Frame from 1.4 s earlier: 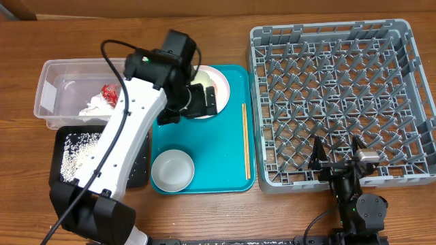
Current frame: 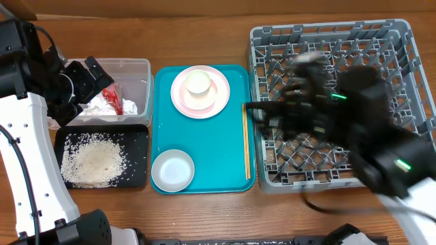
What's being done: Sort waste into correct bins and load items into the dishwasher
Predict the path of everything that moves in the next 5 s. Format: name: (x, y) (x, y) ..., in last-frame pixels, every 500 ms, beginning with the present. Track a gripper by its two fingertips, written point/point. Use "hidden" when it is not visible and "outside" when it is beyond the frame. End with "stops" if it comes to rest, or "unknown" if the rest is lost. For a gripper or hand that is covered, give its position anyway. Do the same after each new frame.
wooden chopstick: (245, 142) (245, 142) (245, 142) (245, 142) (245, 142) (244, 142) (234, 142) (227, 143) (228, 143) (232, 131) (249, 107)
robot's right gripper: (247, 108)/(279, 91) (185, 138)/(204, 126) (222, 120)/(223, 120) (239, 129)/(240, 128) (239, 136)/(250, 133) (235, 137)/(247, 134) (224, 138)/(241, 135) (219, 144)/(228, 143) (225, 144)/(226, 144) (233, 134)/(234, 134) (255, 101)/(255, 101)

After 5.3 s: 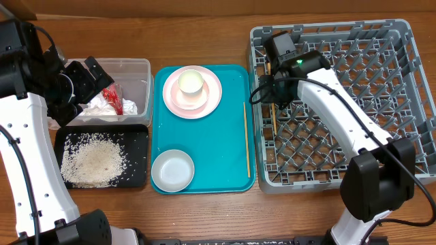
wooden chopstick: (272, 95) (267, 101) (263, 106) stops
wooden chopstick: (247, 140) (247, 140) (247, 140) (247, 140) (247, 140) (247, 140) (247, 140) (247, 140) (238, 140) (234, 141) (232, 141)
robot's right gripper: (272, 95)/(272, 95) (272, 97)/(273, 97) (267, 98)/(273, 97) (234, 108)/(241, 107) (223, 119)/(232, 118) (226, 121)/(236, 120) (234, 130)/(246, 129) (232, 135)/(248, 134) (227, 138)/(238, 138) (225, 138)/(234, 138) (225, 137)/(234, 137)

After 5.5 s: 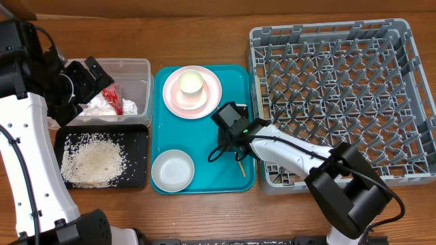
wooden chopstick: (232, 142) (228, 143) (225, 144) (226, 144) (227, 144) (227, 143) (224, 134) (235, 115) (263, 91) (276, 89) (266, 97)
robot's right gripper: (227, 140)/(232, 140) (218, 147)/(223, 148) (223, 146)/(226, 146) (226, 142)/(230, 142) (228, 139)/(232, 139) (227, 138)/(231, 138) (229, 138)/(230, 138) (223, 106)/(223, 106) (274, 82)/(274, 82) (273, 82)/(273, 82) (268, 91)/(274, 90)

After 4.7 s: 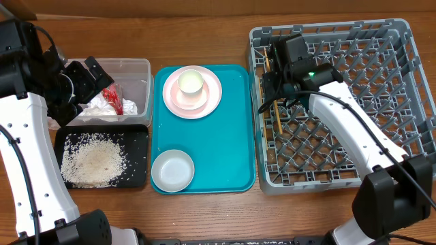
wooden chopstick: (273, 91) (262, 101) (262, 105) stops
robot's right gripper: (271, 85)/(273, 85) (264, 90)/(276, 88) (256, 99)/(269, 97) (253, 99)/(263, 98) (211, 75)/(223, 69) (172, 101)/(188, 87) (169, 88)/(178, 78) (181, 91)/(189, 82) (185, 93)/(190, 87) (188, 95)/(191, 91) (189, 96)/(192, 92)

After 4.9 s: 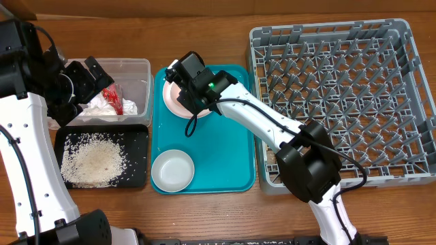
white paper cup: hidden hidden (222, 24) (247, 24) (259, 36) (257, 45) (255, 50) (251, 54) (255, 50) (261, 41) (262, 39)
robot's right gripper: (189, 96)/(192, 92) (192, 95)/(192, 95) (190, 69)/(190, 69) (270, 23)/(270, 23) (268, 38)/(268, 38) (267, 43)/(267, 43) (266, 51)/(266, 51) (258, 53)/(258, 53) (264, 59)/(265, 59) (266, 65)/(267, 65) (273, 65)/(273, 65)

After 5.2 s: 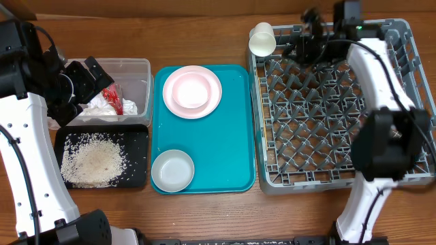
white paper cup: (262, 39) (262, 40) (262, 40) (263, 43) (266, 55) (268, 61) stops
robot's right gripper: (285, 51)/(285, 51) (251, 12)/(252, 12) (250, 20)/(250, 20) (261, 33)/(261, 33) (264, 40)/(265, 40) (271, 39)/(271, 39) (267, 30)/(269, 29) (262, 34)/(264, 33) (264, 50)/(266, 49) (267, 46)/(269, 46) (269, 52)/(269, 52)

